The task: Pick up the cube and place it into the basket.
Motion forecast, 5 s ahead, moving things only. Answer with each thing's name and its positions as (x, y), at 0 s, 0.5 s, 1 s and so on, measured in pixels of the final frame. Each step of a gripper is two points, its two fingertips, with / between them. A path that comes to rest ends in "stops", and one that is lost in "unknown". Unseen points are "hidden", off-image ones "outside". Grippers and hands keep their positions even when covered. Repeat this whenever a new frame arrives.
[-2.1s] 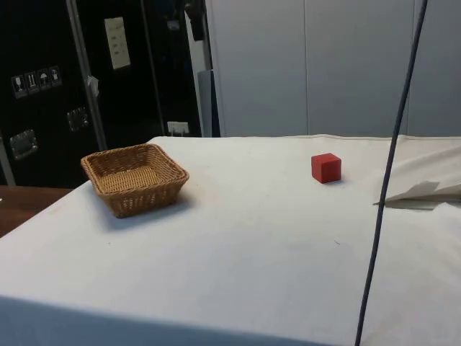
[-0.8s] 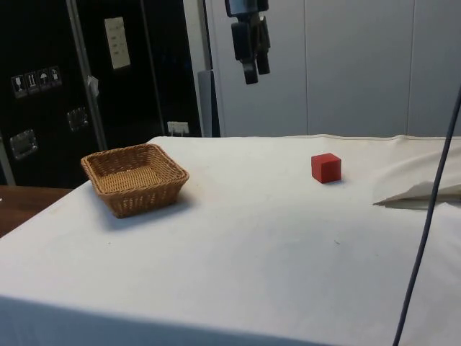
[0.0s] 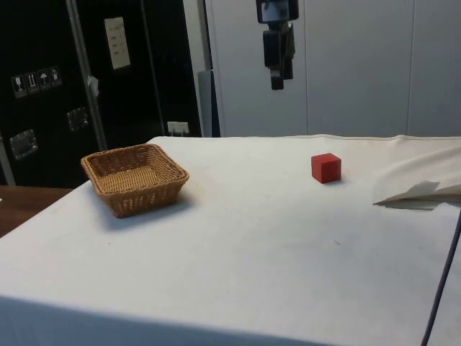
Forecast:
black gripper: (277, 87)/(287, 77) (291, 89)/(300, 79) (302, 100)/(310, 90) (313, 111)/(321, 101) (322, 121)/(329, 111) (325, 127)/(330, 115) (328, 133)/(331, 120) (328, 141)/(325, 127) (332, 149)/(324, 134) (334, 156)/(322, 140) (336, 163)/(321, 146)

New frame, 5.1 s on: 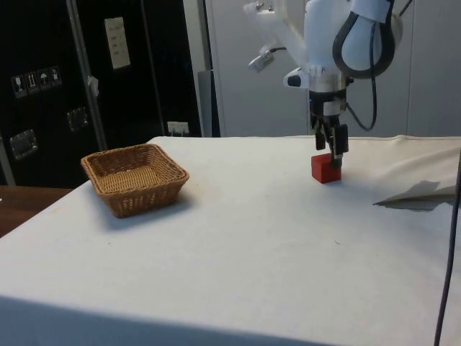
red cube: (326, 168) (326, 168) (321, 164) (312, 155) (295, 138) (273, 126) (251, 118) (229, 112) (207, 112) (185, 114) (163, 120)
black gripper: (336, 165)/(321, 148) (333, 169)/(316, 151) (326, 165)/(315, 153) (317, 157)/(307, 146) (300, 139)/(291, 129) (276, 128)/(270, 118) (254, 119)/(249, 110) (232, 113)/(227, 105) (208, 113)/(207, 105) (185, 117)/(186, 107) (163, 123)/(165, 113)

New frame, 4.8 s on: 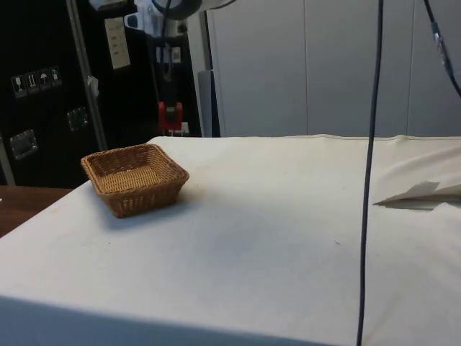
red cube: (171, 116) (153, 127) (136, 144) (132, 159) (130, 172) (128, 174) (126, 175) stops
black gripper: (171, 119)/(171, 109) (152, 129)/(154, 119) (135, 148)/(139, 136) (130, 163)/(134, 151) (129, 173)/(134, 160) (131, 162)/(137, 148) (133, 152)/(140, 136) (137, 141)/(144, 125) (149, 129)/(156, 114) (161, 117)/(167, 104) (169, 110)/(174, 97)

